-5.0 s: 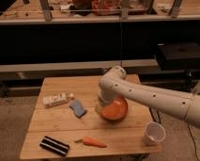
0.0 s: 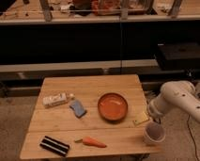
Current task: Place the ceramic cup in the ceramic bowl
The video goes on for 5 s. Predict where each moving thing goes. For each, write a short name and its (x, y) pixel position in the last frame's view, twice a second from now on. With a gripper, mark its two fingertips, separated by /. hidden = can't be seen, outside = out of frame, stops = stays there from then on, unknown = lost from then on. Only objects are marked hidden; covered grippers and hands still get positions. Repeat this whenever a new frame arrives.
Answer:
robot's right gripper: (153, 117)/(135, 124) (154, 119)/(137, 125) (156, 119)/(138, 124) (160, 117)/(142, 122) (168, 121)/(150, 122) (173, 125)/(154, 125) (175, 128)/(155, 128) (173, 130)/(153, 130) (171, 130)/(152, 130) (170, 129)/(151, 130) (169, 129)/(150, 130)

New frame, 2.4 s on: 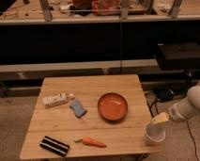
translucent cup: (154, 134) (154, 134) (154, 134) (154, 134) (154, 134) (154, 134) (154, 133) (153, 133) (153, 132) (152, 131) (152, 131)
robot's right gripper: (172, 124)/(153, 124) (175, 128)/(155, 128) (173, 130)/(153, 131) (172, 130)/(152, 130) (171, 129)/(151, 130) (169, 129)/(150, 130) (168, 129)/(149, 130) (167, 129)/(148, 130) (166, 129)/(147, 130) (165, 128)/(146, 129) (163, 128)/(145, 129)

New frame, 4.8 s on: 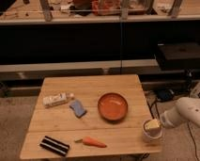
translucent cup: (152, 131) (151, 130) (151, 128) (150, 127) (150, 126) (151, 124) (151, 122) (151, 118) (149, 114) (146, 111) (140, 108)
robot's right gripper: (164, 128)/(146, 129) (159, 128)/(148, 129) (155, 129)/(153, 129) (155, 127)/(153, 127) (154, 126)/(153, 126) (154, 124)/(153, 124) (155, 122)/(153, 122) (154, 118)/(153, 119) (154, 115)/(153, 116) (152, 111)/(151, 111) (143, 107)/(142, 107)

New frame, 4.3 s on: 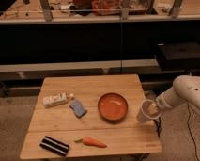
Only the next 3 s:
translucent cup: (148, 112) (143, 109) (137, 106) (131, 104) (126, 103) (123, 102) (122, 102)
robot's right gripper: (152, 112)/(150, 112) (147, 109)/(146, 109) (141, 105)/(139, 106) (134, 103)/(133, 104) (129, 102)/(127, 103) (126, 101)/(125, 101) (125, 100)/(123, 101)

